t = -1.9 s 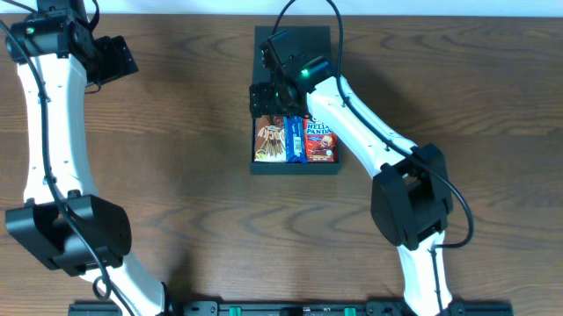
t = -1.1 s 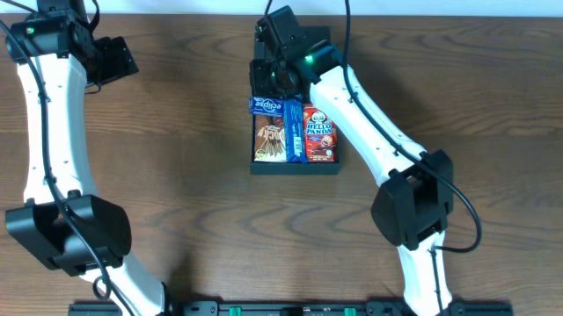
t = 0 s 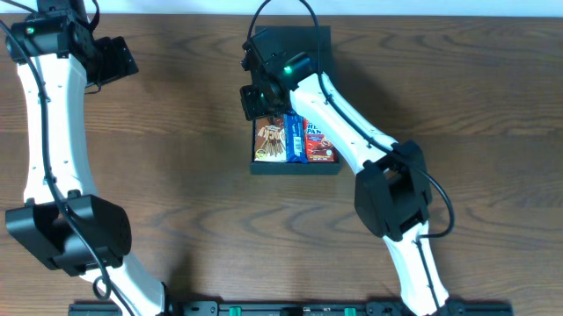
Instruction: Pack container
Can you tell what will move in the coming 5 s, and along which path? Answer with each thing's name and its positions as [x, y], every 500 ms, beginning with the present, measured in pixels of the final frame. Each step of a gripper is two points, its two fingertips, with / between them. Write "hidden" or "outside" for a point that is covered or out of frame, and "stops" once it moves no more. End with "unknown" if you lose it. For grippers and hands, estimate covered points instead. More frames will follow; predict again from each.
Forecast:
robot's left gripper: [78, 85]/[124, 67] [81, 85]/[126, 67] [81, 85]/[126, 67] [81, 85]/[126, 67] [135, 84]/[176, 72] [224, 84]/[255, 81] [249, 86]/[271, 83] [256, 92]/[276, 90] [262, 95]/[269, 95] stops
robot's right gripper: [253, 110]/[253, 110] [236, 84]/[236, 84] [251, 107]/[251, 107] [240, 89]/[262, 82] [289, 80]/[312, 78] [325, 74]/[343, 74] [362, 48]/[383, 49] stops

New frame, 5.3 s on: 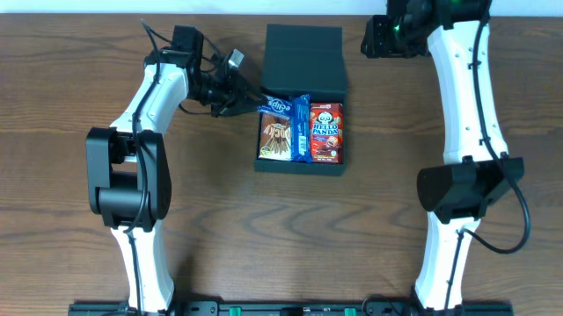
blue Eclipse gum pack: [275, 107] [278, 115] [280, 118] [280, 118] [283, 123] [293, 145] [280, 141] [286, 137] stops
robot's left gripper: [262, 106]/[265, 103] [268, 115]/[273, 112] [267, 117]/[272, 114] [266, 115]/[271, 113] [271, 114]/[274, 118] [286, 132]/[288, 138] [272, 117]/[278, 146] [256, 88]/[279, 115] [222, 77]/[222, 77] [239, 96]/[239, 96] [246, 98]/[246, 98]
robot's right gripper: [363, 48]/[382, 49] [363, 49]/[382, 50] [365, 52]/[381, 52] [365, 52]/[381, 52] [365, 59]/[382, 59] [366, 64]/[384, 62] [368, 65]/[387, 63] [368, 59]/[386, 56] [388, 72]/[388, 72] [367, 98]/[367, 98] [353, 99]/[353, 99]

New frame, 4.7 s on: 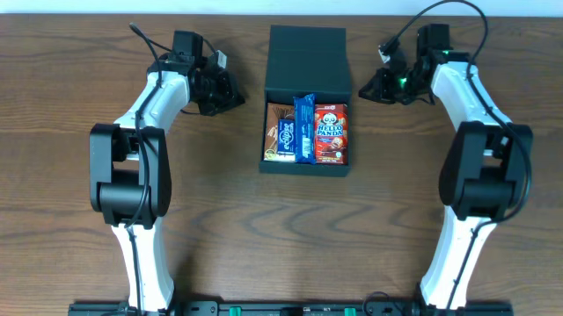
blue Eclipse gum pack: [286, 137] [286, 137] [286, 135] [282, 137] [276, 141] [272, 142] [270, 140] [271, 140] [270, 140] [268, 143] [267, 145]
dark green box with hinged lid: [306, 101] [306, 101] [301, 97] [293, 98] [287, 103] [286, 103] [287, 102] [288, 102] [289, 92] stops
brown biscuit stick box: [281, 133] [281, 133] [280, 133] [276, 134] [270, 139] [266, 140] [265, 138] [266, 137] [265, 137] [263, 139] [261, 140]
long blue snack packet: [304, 129] [304, 129] [303, 125] [298, 125] [292, 130] [289, 131] [288, 130] [288, 130] [288, 132] [287, 136] [286, 139]
red Hello Panda box: [331, 133] [331, 133] [328, 126] [323, 124] [317, 129] [314, 132] [313, 132] [313, 132] [313, 135] [312, 141] [311, 145]
robot's left gripper: [243, 100]/[244, 99] [246, 98]/[247, 98] [247, 90]/[247, 90] [246, 91]/[246, 91] [246, 99]/[246, 98] [243, 95]/[244, 95] [243, 92]/[244, 92] [244, 90]/[245, 90] [247, 81]/[248, 81] [242, 59]/[243, 59] [239, 55]/[240, 55]
robot's right gripper: [360, 94]/[360, 94] [345, 93]/[345, 93] [335, 79]/[335, 79] [334, 82]/[334, 82] [332, 100]/[332, 100] [328, 113]/[328, 113] [325, 91]/[325, 91] [320, 85]/[320, 85] [316, 65]/[316, 65] [318, 54]/[318, 54] [312, 57]/[312, 57]

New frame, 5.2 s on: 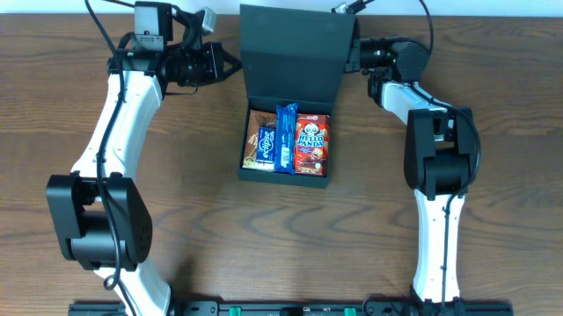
dark green box with hinged lid: [293, 95] [292, 96] [290, 109] [287, 125] [283, 140] [283, 141] [283, 141] [283, 141] [283, 141] [283, 140] [281, 136]
robot's left gripper: [240, 65]/[241, 65] [240, 75]/[241, 75] [208, 36]/[209, 37] [217, 66]/[218, 67] [281, 96]/[282, 96] [282, 111]/[282, 111] [275, 118]/[275, 118] [286, 125]/[286, 125] [288, 148]/[289, 149] [288, 150]/[289, 150] [287, 155]/[288, 155]
robot's right gripper: [305, 60]/[305, 60] [305, 60]/[305, 60] [282, 70]/[282, 70] [325, 53]/[325, 53] [342, 45]/[341, 46] [365, 41]/[365, 41] [400, 13]/[400, 13] [415, 85]/[415, 85] [334, 181]/[334, 181] [312, 183]/[312, 183] [305, 184]/[305, 184]

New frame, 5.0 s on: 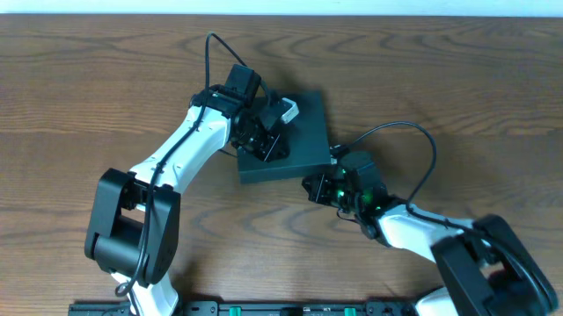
robot's left gripper: [287, 155]/[288, 155] [261, 102]/[262, 103] [229, 76]/[265, 106] [217, 83]/[256, 110] [118, 119]/[175, 129] [124, 187]/[172, 185] [132, 194]/[177, 190] stops
robot's right gripper: [305, 184]/[305, 184] [360, 131]/[375, 129] [381, 137]/[412, 129] [364, 190]/[396, 200] [363, 216]/[396, 231] [363, 216]/[396, 231] [363, 216]/[396, 231] [363, 216]/[396, 231] [366, 214]/[400, 230] [405, 191]/[457, 191] [396, 207]/[446, 203]

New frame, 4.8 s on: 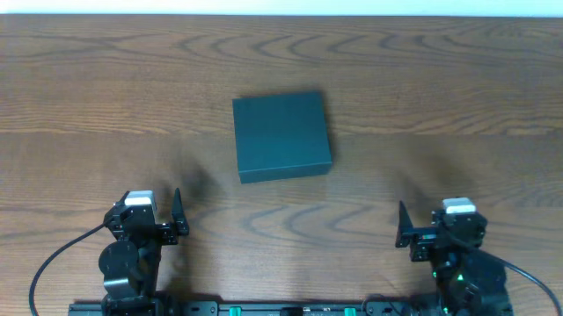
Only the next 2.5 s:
robot's right gripper: [402, 203]/[454, 199] [388, 215]/[433, 209] stops

